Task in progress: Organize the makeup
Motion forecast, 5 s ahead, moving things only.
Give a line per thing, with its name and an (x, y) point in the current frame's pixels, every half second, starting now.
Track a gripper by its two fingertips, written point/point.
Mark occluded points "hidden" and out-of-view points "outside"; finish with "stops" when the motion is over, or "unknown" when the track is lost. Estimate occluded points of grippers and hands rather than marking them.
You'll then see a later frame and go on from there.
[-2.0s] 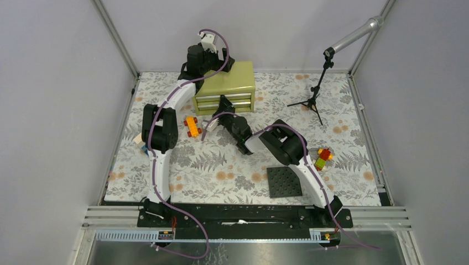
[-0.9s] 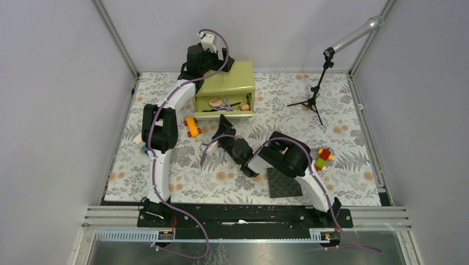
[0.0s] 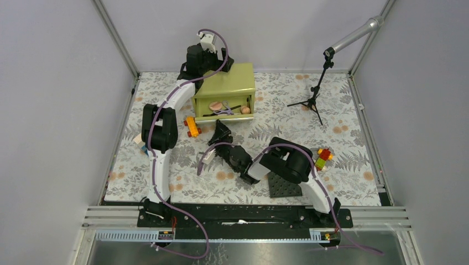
thin makeup pencil: hidden (303, 151) (303, 151) (303, 151) (303, 150) (302, 147) (302, 146) (281, 130) (254, 107) (233, 94) hidden
robot's right gripper: (217, 127)/(216, 120) (217, 127)/(231, 110) (271, 130)/(291, 135) (291, 135)/(305, 150) (306, 136)/(315, 152) (308, 143)/(311, 148) (309, 142)/(309, 142) (296, 122)/(296, 122) (255, 98)/(255, 98) (227, 95)/(227, 95) (220, 104)/(220, 104)

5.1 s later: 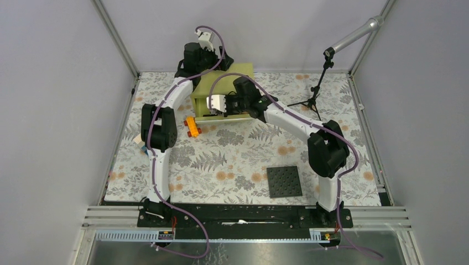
green drawer with silver handle: (224, 109) (224, 109) (224, 109) (224, 109) (224, 106) (224, 102) (224, 99) stops
robot's left gripper: (218, 58)/(233, 60) (218, 58)/(233, 60) (218, 58)/(233, 60) (217, 58)/(232, 60) (217, 59)/(232, 61) (217, 59)/(232, 61) (218, 59)/(232, 61) (216, 60)/(232, 61) (212, 57)/(230, 54) (198, 80)/(219, 76) (179, 121)/(200, 119)
robot's right gripper: (220, 108)/(220, 105) (223, 112)/(223, 102) (225, 115)/(226, 114) (226, 129)/(226, 129) (224, 120)/(224, 120) (225, 104)/(225, 104) (225, 98)/(225, 98) (241, 101)/(241, 101) (286, 124)/(294, 125) (278, 130)/(297, 133) (280, 130)/(299, 135)

